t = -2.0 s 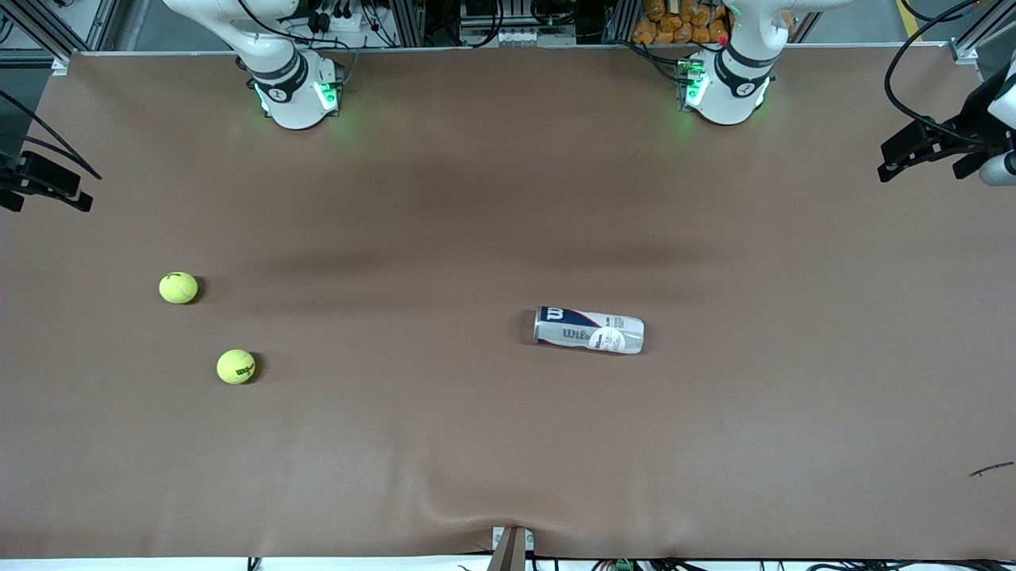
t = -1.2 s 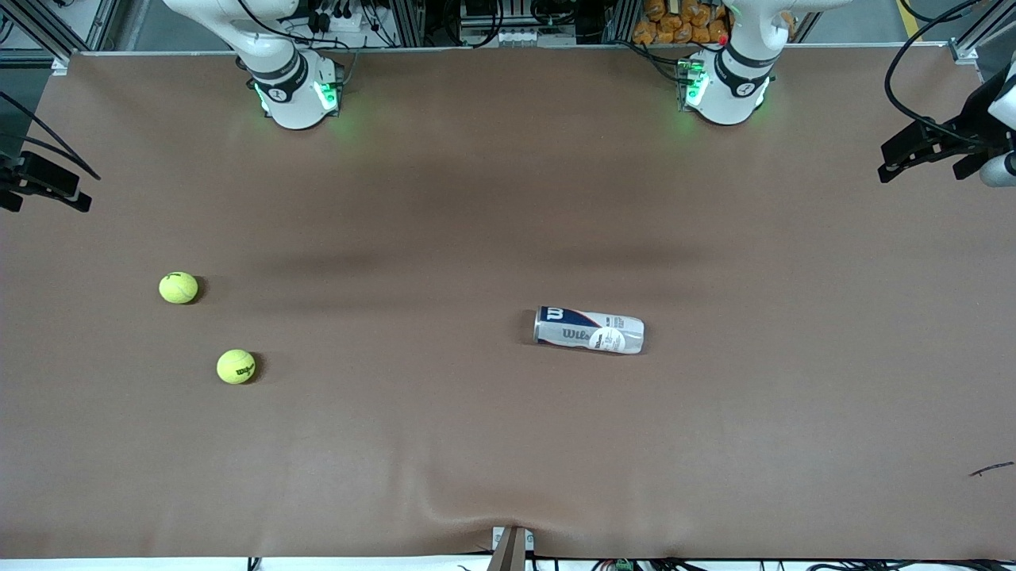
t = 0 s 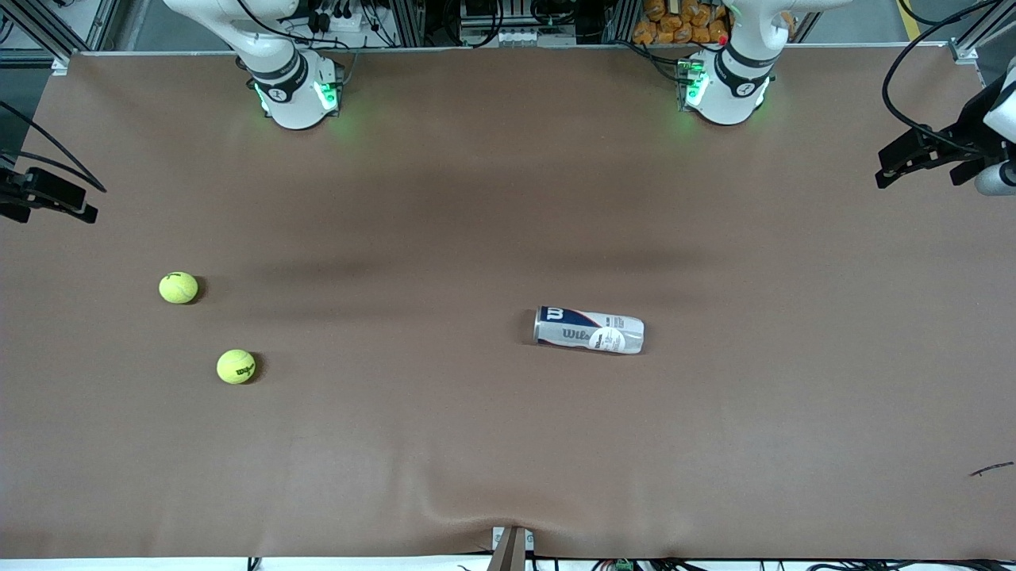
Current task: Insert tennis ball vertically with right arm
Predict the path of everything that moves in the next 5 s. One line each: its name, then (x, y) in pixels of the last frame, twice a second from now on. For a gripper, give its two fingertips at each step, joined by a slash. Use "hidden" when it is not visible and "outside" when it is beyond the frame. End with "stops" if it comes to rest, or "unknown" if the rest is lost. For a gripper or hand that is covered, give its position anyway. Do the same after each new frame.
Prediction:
robot's left gripper: (881, 183)/(950, 179) (874, 185)/(943, 182) (866, 187)/(935, 185) (742, 240)/(799, 260) (661, 271)/(701, 303) (631, 282)/(657, 320) (626, 304)/(637, 347) (616, 301)/(620, 345) (612, 299)/(615, 342) (606, 295)/(607, 337) (606, 297)/(604, 338)
robot's right gripper: (31, 217)/(93, 217) (33, 227)/(96, 227) (34, 229)/(96, 228) (31, 229)/(93, 229) (31, 229)/(93, 229) (44, 227)/(105, 226) (62, 221)/(123, 218) (64, 221)/(126, 217) (70, 223)/(132, 219) (66, 224)/(129, 221) (76, 232)/(134, 232)

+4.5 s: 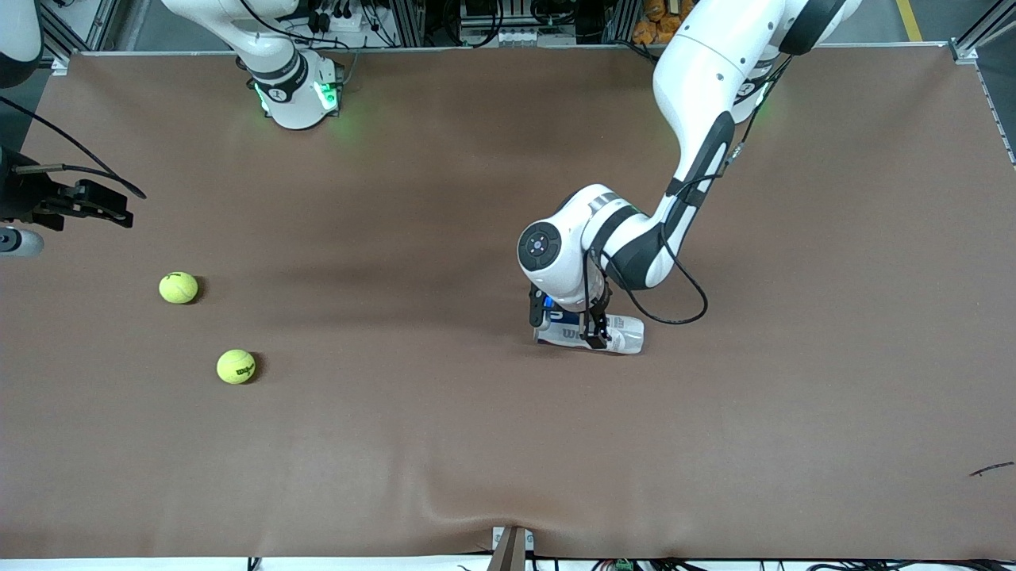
yellow tennis ball: (178, 287) (178, 287) (178, 287) (178, 287) (176, 288) (171, 292) (166, 295) (137, 300) (116, 302) (117, 297) (126, 287)
white and blue tennis ball can: (589, 330) (589, 328) (589, 327) (590, 323) (591, 320) (591, 320) (592, 320) (591, 321) (585, 323) (551, 330) (498, 353)
robot's left gripper: (606, 295)/(606, 337) (606, 297)/(604, 338) (608, 298)/(606, 338) (613, 301)/(610, 342) (615, 302)/(613, 342) (615, 302)/(614, 342) (616, 302)/(615, 341) (616, 307)/(615, 337) (613, 309)/(612, 338) (575, 317)/(577, 349) (519, 351)/(532, 384)
robot's right gripper: (66, 225)/(129, 221) (77, 233)/(134, 234) (121, 254)/(168, 258) (142, 272)/(183, 279) (153, 279)/(190, 286) (160, 278)/(195, 285) (159, 289)/(185, 294) (124, 299)/(153, 301) (106, 297)/(136, 298) (110, 291)/(138, 293) (118, 279)/(146, 281)

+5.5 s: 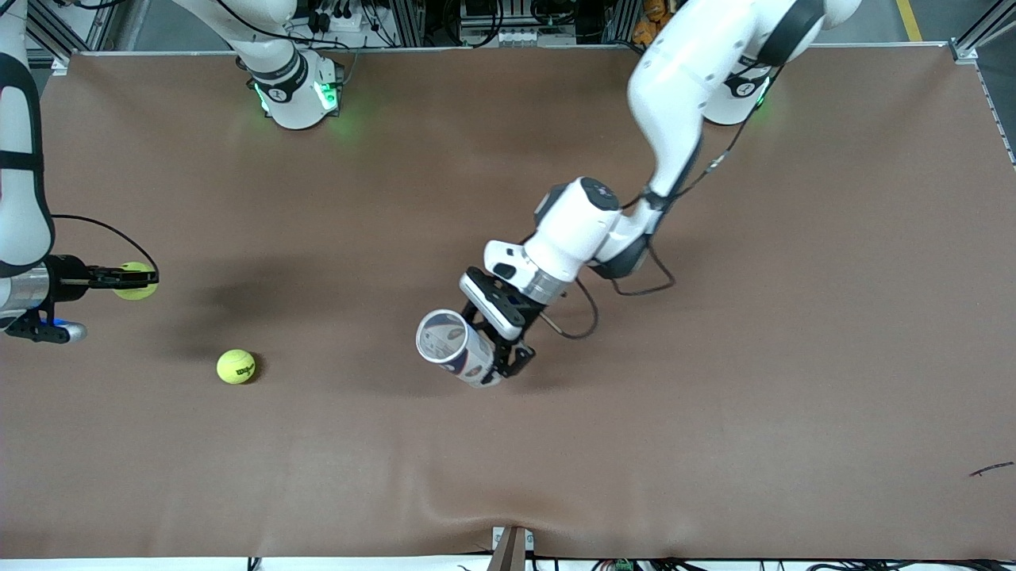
yellow tennis ball: (135, 281) (168, 276) (253, 271) (347, 273) (400, 297) (435, 298) (435, 300) (449, 314) stops
white and blue tennis ball can: (460, 349) (443, 324) (443, 311) stops
robot's left gripper: (461, 354)/(485, 384) (436, 331)/(462, 355) (434, 316)/(459, 339) stops
robot's right gripper: (128, 273)/(156, 276) (163, 266)/(190, 274) (250, 258)/(276, 272) (349, 256)/(372, 278) (399, 284)/(417, 311) (434, 284)/(453, 312) (428, 281)/(450, 313) (407, 282)/(432, 322) (288, 306)/(322, 337) (250, 339)/(287, 356) (220, 350)/(260, 361)

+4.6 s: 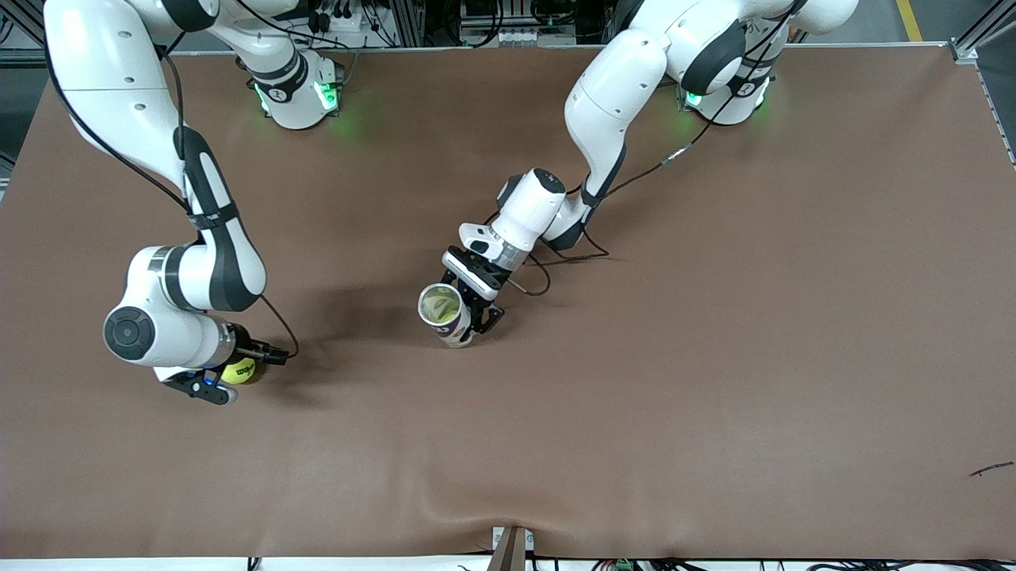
yellow tennis ball: (237, 366) (237, 366) (237, 366) (237, 366) (247, 364) (328, 327) (396, 293) (424, 283) (440, 297) (446, 310) (446, 312)
robot's right gripper: (243, 341)/(282, 355) (214, 351)/(255, 361) (212, 364)/(252, 372) (223, 364)/(256, 370) (233, 361)/(261, 368) (324, 313)/(349, 330) (391, 282)/(413, 305) (421, 270)/(442, 297) (433, 284)/(453, 312) (426, 280)/(452, 319) (385, 291)/(416, 326)

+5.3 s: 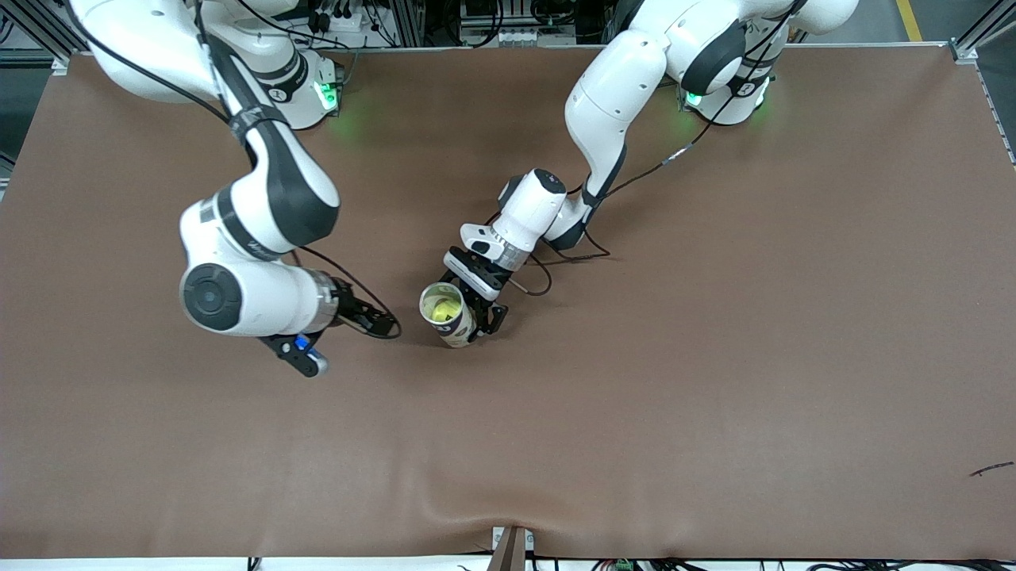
robot's left gripper: (437, 314)/(468, 341) (457, 302)/(486, 328) (478, 312)/(511, 335) (503, 337)/(540, 358) (530, 373)/(572, 392) (544, 398)/(588, 420) (575, 404)/(621, 431) (629, 386)/(678, 420) (700, 348)/(753, 385) (778, 303)/(835, 336) (805, 273)/(866, 288)
robot's right gripper: (350, 289)/(389, 317) (279, 292)/(325, 304) (209, 291)/(261, 291) (77, 247)/(136, 248) (17, 196)/(83, 197) (46, 196)/(108, 193) (50, 202)/(112, 198) (38, 196)/(105, 190) (28, 193)/(96, 188) (16, 191)/(85, 188) outside/(67, 186)

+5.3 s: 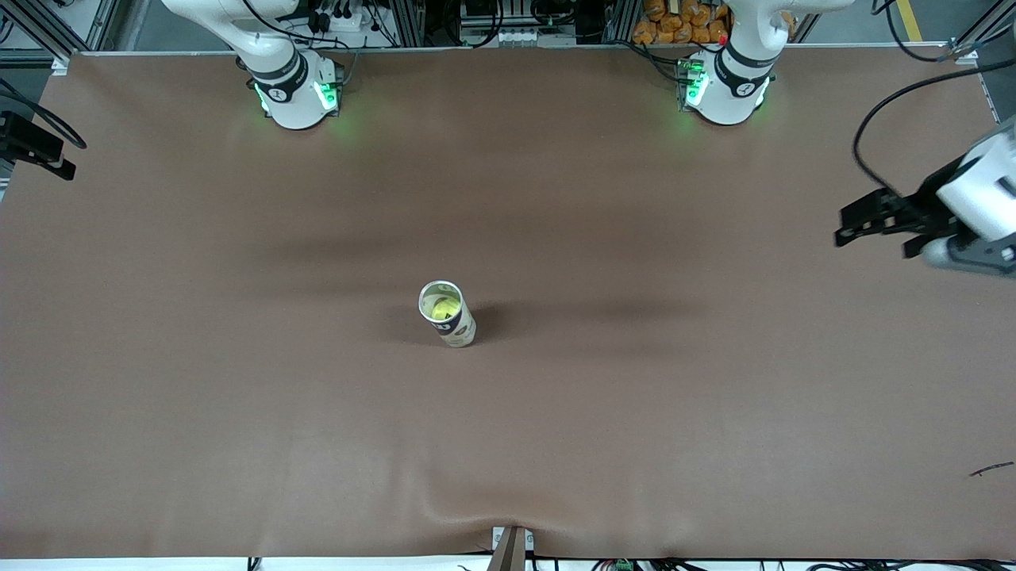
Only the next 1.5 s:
robot's left gripper: (842, 242)/(906, 251) (913, 212)/(987, 214) (920, 186)/(993, 186) (875, 164)/(944, 166)
robot's right gripper: (2, 176)/(72, 174) (22, 176)/(88, 178) stops

